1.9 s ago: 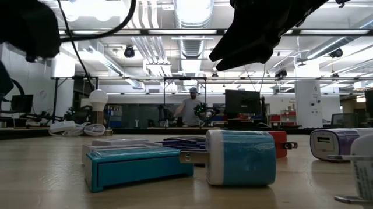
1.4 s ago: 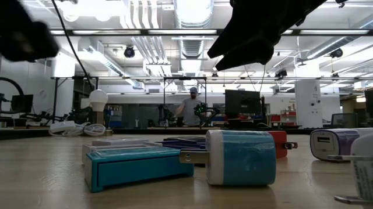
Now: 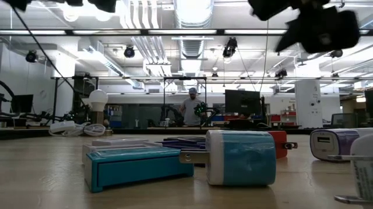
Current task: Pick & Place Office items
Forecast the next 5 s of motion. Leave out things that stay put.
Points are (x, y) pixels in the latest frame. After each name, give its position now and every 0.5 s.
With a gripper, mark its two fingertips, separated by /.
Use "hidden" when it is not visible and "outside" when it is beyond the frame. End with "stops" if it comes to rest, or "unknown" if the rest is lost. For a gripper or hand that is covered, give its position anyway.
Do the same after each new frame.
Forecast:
purple and white USB charger: (336, 145) (336, 145) (336, 145) (336, 145) (336, 145) (336, 145) (334, 144) (331, 144) stops
robot's right gripper: (255, 19)/(277, 51) (321, 48)/(357, 58) (360, 90)/outside (365, 112)/outside outside outside outside outside outside outside outside

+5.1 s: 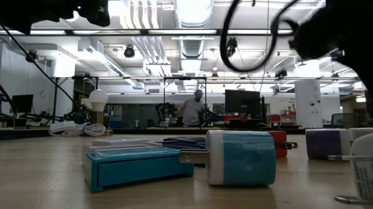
robot's right gripper: outside (351, 95)/(352, 95) (342, 94)/(345, 95) (338, 93)/(345, 95) (334, 93)/(348, 96) (353, 97)/(348, 98) outside outside outside outside/(366, 100) outside

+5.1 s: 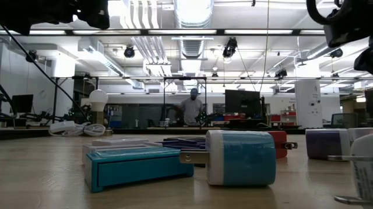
pink and white USB charger: hidden hidden hidden hidden hidden hidden hidden (206, 30) (193, 32) (181, 35) (176, 34)
robot's left gripper: outside outside outside outside outside (109, 1)/outside (130, 44)/(130, 27) (141, 48)/(142, 30) (154, 39)/(155, 19) (168, 41)/(170, 20) (172, 39)/(174, 18)
robot's right gripper: outside outside outside outside outside (355, 116)/(351, 120) (252, 38)/(252, 44) (193, 34)/(196, 35) (179, 31)/(183, 31) (174, 39)/(179, 38) (172, 41)/(177, 39)

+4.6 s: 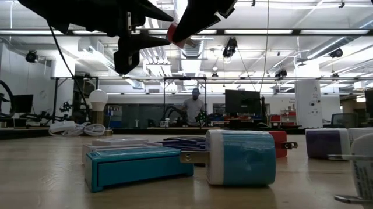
pink and white USB charger: (179, 35) (176, 34) (173, 33) (170, 32) (171, 31) (170, 31) (169, 31) (167, 33) (150, 42) (100, 49) (72, 46)
robot's left gripper: (170, 42)/(172, 21) (172, 39)/(174, 18) (172, 39)/(174, 18) (173, 37)/(174, 22) (173, 35)/(174, 20) (173, 36)/(174, 21) (173, 37)/(174, 21) (172, 39)/(173, 24) (156, 48)/(153, 32) (97, 60)/(92, 39) (73, 60)/(73, 46)
robot's right gripper: (174, 40)/(178, 39) (170, 39)/(174, 37) (164, 37)/(169, 36) (164, 38)/(169, 36) (160, 34)/(168, 33) (156, 32)/(169, 33) (155, 20)/(171, 24) (166, 17)/(183, 23) (207, 56)/(222, 54) (216, 66)/(230, 63) (217, 69)/(231, 65)

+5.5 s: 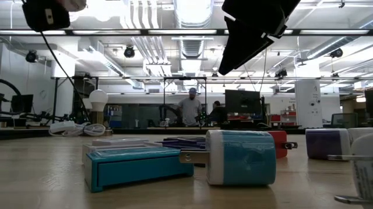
pink and white USB charger: (72, 2) (31, 20) (7, 19) hidden hidden hidden hidden hidden hidden hidden hidden
robot's left gripper: (73, 10)/outside (34, 35)/(32, 18) outside outside outside outside outside outside outside outside outside
robot's right gripper: (221, 74)/(233, 69) (223, 77)/(233, 69) (224, 79)/(234, 71) (222, 81)/(231, 72) (221, 82)/(231, 74) (221, 82)/(230, 73) (220, 82)/(230, 73) (219, 81)/(229, 73) (219, 81)/(229, 73) (216, 79)/(227, 72) (212, 77)/(224, 71)

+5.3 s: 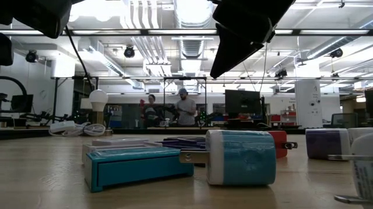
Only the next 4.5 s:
robot's left gripper: outside outside (104, 33)/(99, 16) (128, 31)/(123, 27) (132, 29)/(123, 24) outside outside outside stops
robot's right gripper: (212, 77)/(224, 71) (209, 75)/(222, 70) (208, 75)/(221, 70) (193, 65)/(211, 67) (213, 59)/(225, 83) (319, 58)/(324, 81) outside outside outside outside

